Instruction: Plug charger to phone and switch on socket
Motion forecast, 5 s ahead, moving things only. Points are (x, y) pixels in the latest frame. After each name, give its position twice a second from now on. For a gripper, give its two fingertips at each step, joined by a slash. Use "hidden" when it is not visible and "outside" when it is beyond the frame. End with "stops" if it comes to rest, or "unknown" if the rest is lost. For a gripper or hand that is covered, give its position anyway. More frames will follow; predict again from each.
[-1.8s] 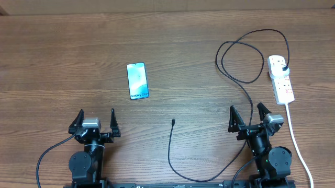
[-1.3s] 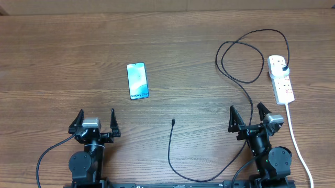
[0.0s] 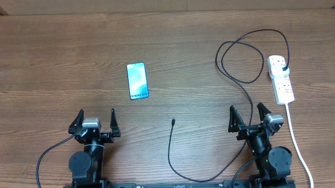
blue Galaxy smartphone: (138, 81) (138, 81) (138, 81) (138, 81) (138, 81) (138, 81) (138, 81) (138, 81) (138, 81) (138, 83) (140, 89)
robot's left gripper: (84, 111)/(113, 110) (84, 111)/(112, 110) (83, 111)/(112, 109) (100, 110)/(124, 112) (109, 90)/(131, 90) (115, 39)/(144, 41) (136, 64)/(143, 63) (134, 78)/(141, 77) (125, 81)/(148, 77) (127, 85)/(149, 82) (128, 88)/(145, 85)

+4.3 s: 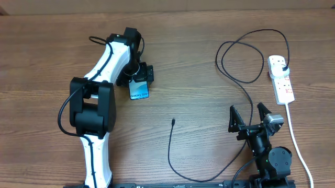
blue Galaxy smartphone: (138, 81) (139, 87) (141, 92) (142, 96) stops
robot's left gripper: (128, 86)/(151, 82) (127, 86)/(146, 83) (130, 96)/(148, 95) (133, 99)/(156, 99) (133, 100)/(156, 99) (134, 100)/(157, 99) (134, 100)/(157, 99) (134, 98)/(157, 96) (134, 97)/(157, 95) (132, 96)/(154, 94) (133, 95)/(153, 95)
robot's right gripper: (233, 107)/(258, 104) (233, 107)/(258, 104) (233, 107)/(258, 104) (233, 107)/(258, 104) (233, 107)/(258, 104) (233, 107)/(258, 104) (230, 108)/(255, 103) (234, 107)/(260, 101) (221, 96)/(244, 92) (210, 100)/(227, 102) (200, 105)/(215, 109)

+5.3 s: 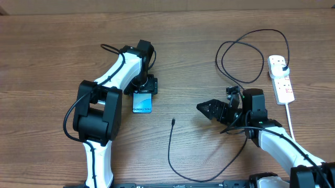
blue Galaxy smartphone: (142, 95) (145, 97) (155, 102) (165, 107) (175, 112) (177, 114) (177, 112) (177, 98) (180, 88) (184, 84) (187, 82)
robot's left gripper: (134, 95)/(153, 95) (139, 96)/(156, 97) (159, 108)/(173, 105) (165, 110)/(178, 108) (170, 114)/(183, 112) (173, 116)/(186, 115) (171, 116)/(184, 114) (176, 91)/(186, 94) (191, 81)/(195, 87) (189, 71)/(188, 78) (194, 80)/(196, 85)
robot's right gripper: (198, 107)/(211, 112) (184, 113)/(198, 115) (172, 115)/(187, 117) (173, 116)/(186, 120) (171, 119)/(181, 122) (178, 120)/(179, 120) (178, 120)/(178, 120) (178, 100)/(178, 100) (179, 101)/(179, 101) (187, 90)/(187, 90) (188, 91)/(188, 91)

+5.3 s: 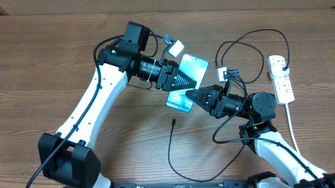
blue Galaxy smartphone: (187, 83) (175, 87) (162, 91) (156, 100) (152, 104) (152, 105) (150, 107) (154, 99) (156, 87) stops
robot's left gripper: (194, 81)/(195, 84) (195, 83)/(195, 83) (165, 89)/(165, 89) (156, 97)/(156, 97) (153, 100)/(153, 100) (152, 101)/(154, 101) (151, 105)/(152, 105) (157, 101)/(158, 101) (164, 84)/(164, 84) (165, 88)/(165, 88) (167, 87)/(167, 87)
robot's right gripper: (188, 92)/(188, 92) (188, 93)/(188, 89) (184, 101)/(190, 99) (190, 107)/(203, 114) (195, 103)/(210, 112) stops

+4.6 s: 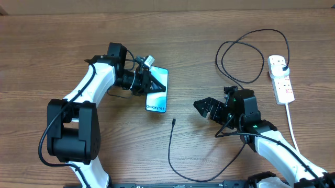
blue Galaxy smartphone: (157, 89) (159, 87) (151, 84) (145, 86) (145, 92) (145, 93) (145, 89) (144, 86) (142, 85) stops
robot's left gripper: (165, 89)/(165, 89) (168, 86)/(168, 86) (157, 80)/(157, 80) (153, 87)/(153, 87) (153, 90)/(153, 90) (153, 92)/(153, 92) (153, 89)/(153, 89) (152, 81)/(152, 81) (149, 82)/(150, 82) stops
robot's right gripper: (195, 104)/(211, 111) (195, 104)/(211, 111) (195, 104)/(211, 111) (195, 104)/(211, 111) (195, 104)/(211, 111) (196, 105)/(210, 112) (200, 111)/(208, 116) (190, 107)/(202, 110) (175, 123)/(186, 124) (170, 128)/(179, 129) (171, 128)/(180, 129)

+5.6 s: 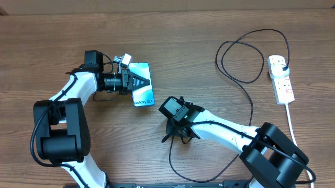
blue Galaxy smartphone: (141, 85) (138, 83) (134, 82) (131, 82) (133, 85) stops
robot's left gripper: (149, 82)/(149, 82) (149, 83)/(149, 82) (147, 78)/(147, 78) (139, 79)/(139, 79) (141, 81)/(141, 80) stops
robot's right gripper: (175, 130)/(178, 130) (177, 130)/(177, 130) (165, 126)/(165, 126) (145, 127)/(145, 127) (143, 129)/(143, 129) (143, 128)/(143, 128) (143, 120)/(143, 120) (146, 124)/(146, 124) (141, 125)/(141, 125) (141, 123)/(141, 123) (141, 120)/(141, 120)

